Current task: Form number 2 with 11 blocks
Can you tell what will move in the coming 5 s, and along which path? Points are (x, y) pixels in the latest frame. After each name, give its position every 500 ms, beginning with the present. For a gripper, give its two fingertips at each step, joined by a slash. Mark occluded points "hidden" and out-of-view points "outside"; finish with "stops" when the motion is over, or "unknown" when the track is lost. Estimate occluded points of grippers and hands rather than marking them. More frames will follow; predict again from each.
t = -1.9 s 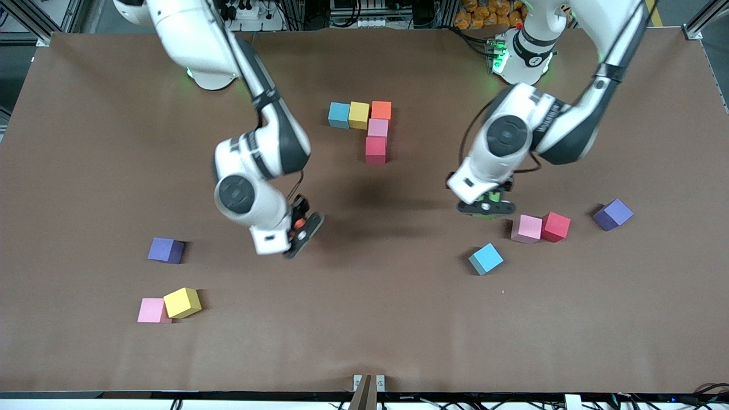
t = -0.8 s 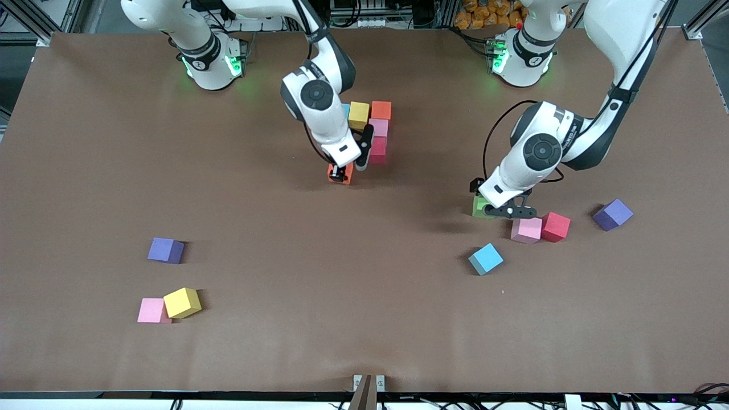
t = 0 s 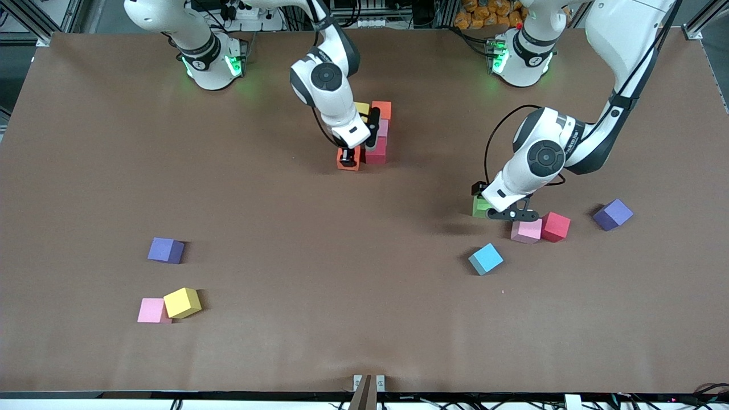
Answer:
green block: (484, 206) (484, 206) (483, 207) (483, 207) (483, 207) hidden hidden hidden (375, 136) (358, 138) (338, 141)
robot's left gripper: (479, 196)/(509, 198) (477, 198)/(507, 200) (473, 200)/(503, 202) (474, 202)/(504, 206) (474, 202)/(501, 206) (478, 204)/(495, 207) (451, 187)/(468, 194) (410, 157)/(425, 166) (375, 129)/(386, 142) (347, 122)/(353, 136) (332, 131)/(335, 144)
robot's right gripper: (353, 164)/(355, 150) (356, 161)/(358, 147) (359, 158)/(362, 143) (360, 157)/(363, 142) (358, 159)/(364, 135) (346, 158)/(354, 133) (293, 195)/(306, 167) (230, 221)/(247, 193) (179, 246)/(196, 216) (142, 270)/(155, 240) (152, 269)/(162, 239)

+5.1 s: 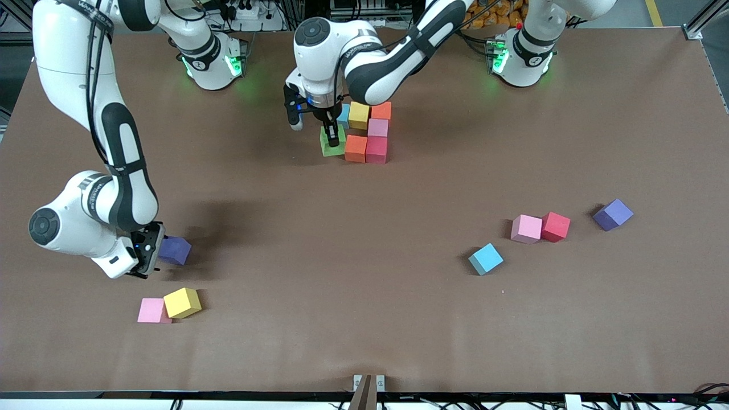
purple block: (174, 251) (177, 252) (178, 252) (180, 250) (186, 250) (203, 249) (222, 246) (241, 239) (252, 234) (261, 230) (271, 226)
robot's left gripper: (330, 131)/(333, 144) (331, 128)/(331, 142) (330, 128)/(329, 142) (331, 129)/(330, 142) (333, 130)/(331, 143) (336, 135)/(334, 148) (337, 136)/(335, 149) (338, 138)/(336, 151) (338, 139)/(336, 154) (335, 132)/(333, 157) (343, 129)/(344, 156)
robot's right gripper: (156, 268)/(165, 238) (162, 266)/(169, 235) (171, 263)/(176, 233) (174, 261)/(180, 234) (181, 260)/(186, 241) (198, 256)/(204, 237) (216, 252)/(225, 234) (234, 243)/(245, 228) (249, 240)/(261, 225) (251, 237)/(265, 223) (260, 227)/(276, 215)

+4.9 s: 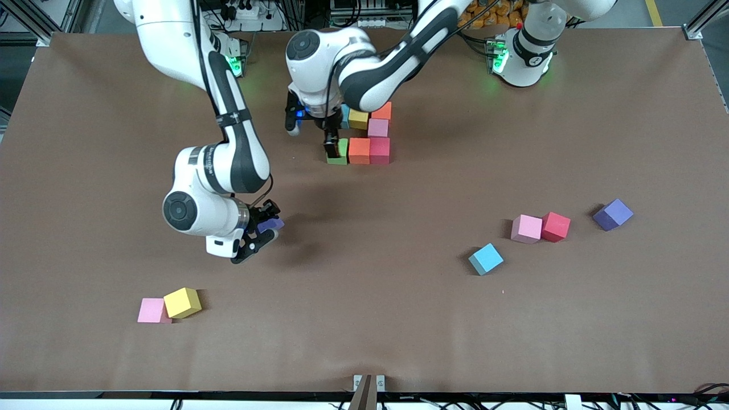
purple block: (270, 227) hidden hidden (319, 196) (324, 186) (327, 182) (330, 179) (331, 178) stops
robot's left gripper: (337, 129)/(337, 156) (401, 147)/(415, 177) (486, 195)/(516, 221) (470, 216)/(508, 218) (467, 236)/(501, 227) (481, 256)/(512, 245) (483, 267)/(512, 252) (476, 273)/(502, 257) (473, 271)/(499, 254) (472, 268)/(497, 252) (479, 266)/(496, 257)
robot's right gripper: (260, 228)/(276, 216) (261, 225)/(277, 214) (285, 212)/(304, 204) (308, 195)/(327, 190) (316, 185)/(335, 183) (319, 180)/(338, 179) (321, 179)/(340, 179) (323, 177)/(341, 177) stops

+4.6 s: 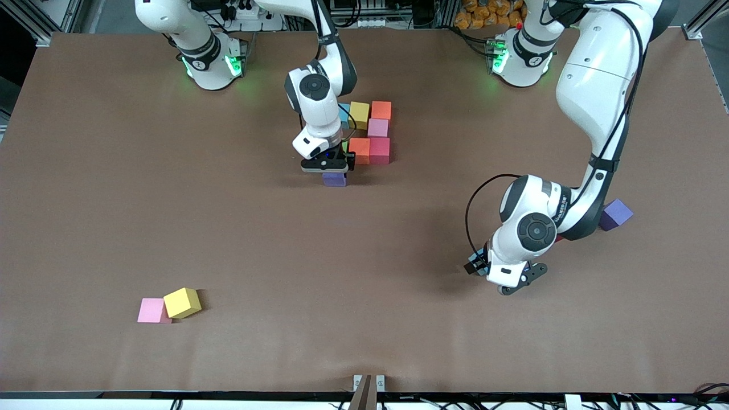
light blue block: (485, 261) (481, 259) (474, 258) (465, 256) hidden (411, 218) hidden hidden (347, 210) (335, 203) (334, 198)
robot's left gripper: (472, 268)/(498, 252) (479, 265)/(496, 258) (465, 262)/(483, 256) (446, 248)/(467, 246) (414, 226)/(434, 226) (393, 208)/(413, 208) (384, 201)/(404, 202) (360, 206)/(380, 208) (333, 206)/(352, 208) (325, 198)/(343, 200) (324, 195)/(342, 197)
robot's right gripper: (326, 175)/(344, 175) (327, 175)/(345, 175) (326, 173)/(346, 174) (321, 169)/(348, 170) (321, 169)/(348, 172) (318, 172)/(345, 175) (277, 198)/(306, 200) (244, 222)/(273, 215) (207, 261)/(233, 241) (188, 285)/(208, 256) (161, 288)/(183, 263)

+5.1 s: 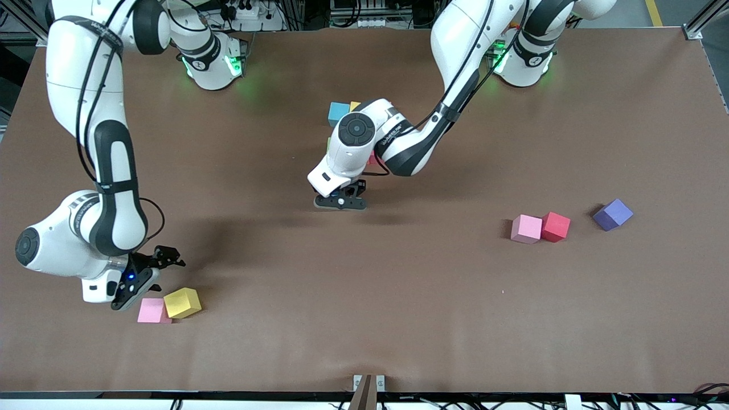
yellow block: (182, 303) (182, 303) (182, 303) (184, 303) (186, 304) (187, 304) (188, 304) (194, 300) (205, 290) (247, 264) (303, 240)
robot's left gripper: (324, 195)/(342, 196) (325, 191)/(342, 193) (326, 191)/(343, 193) (326, 190)/(343, 193) (325, 190)/(342, 192) (323, 189)/(340, 192) (320, 187)/(344, 191) (315, 186)/(345, 191) (348, 190)/(383, 192) (454, 191)/(492, 192) (503, 197)/(541, 201)
robot's right gripper: (160, 288)/(182, 265) (161, 295)/(187, 275) (172, 304)/(201, 288) (169, 321)/(201, 305) (165, 322)/(197, 308) (166, 317)/(197, 305) (176, 316)/(200, 306) (187, 313)/(205, 306) (198, 300)/(216, 291) (241, 276)/(257, 263) (307, 248)/(317, 231)

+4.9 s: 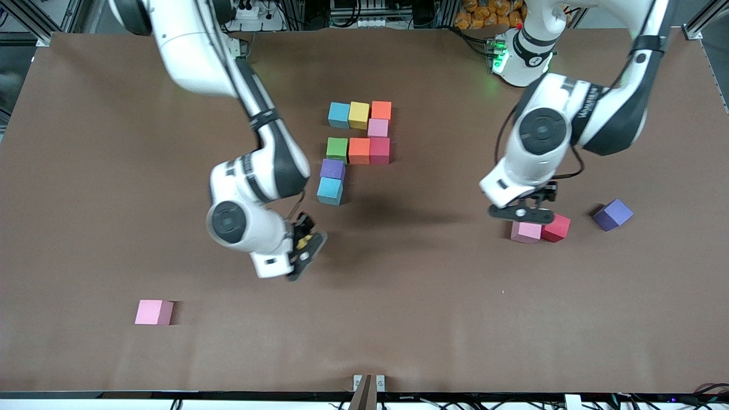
yellow block: (303, 240) hidden hidden (355, 198) (356, 191) stops
robot's left gripper: (499, 197)/(537, 201) (521, 205)/(556, 212) (518, 218)/(550, 225) (521, 221)/(553, 230) (516, 222)/(547, 233) (511, 224)/(540, 237) (511, 226)/(541, 239) (512, 225)/(541, 238) (512, 225)/(541, 238) (510, 223)/(538, 235) (513, 227)/(532, 234)
robot's right gripper: (301, 251)/(312, 234) (345, 235)/(351, 217) (372, 212)/(374, 194) (358, 204)/(361, 188) (363, 197)/(365, 181) (360, 194)/(361, 179) (359, 196)/(360, 180) (357, 199)/(359, 183) (356, 199)/(358, 183) (355, 203)/(359, 177) (353, 203)/(358, 176)

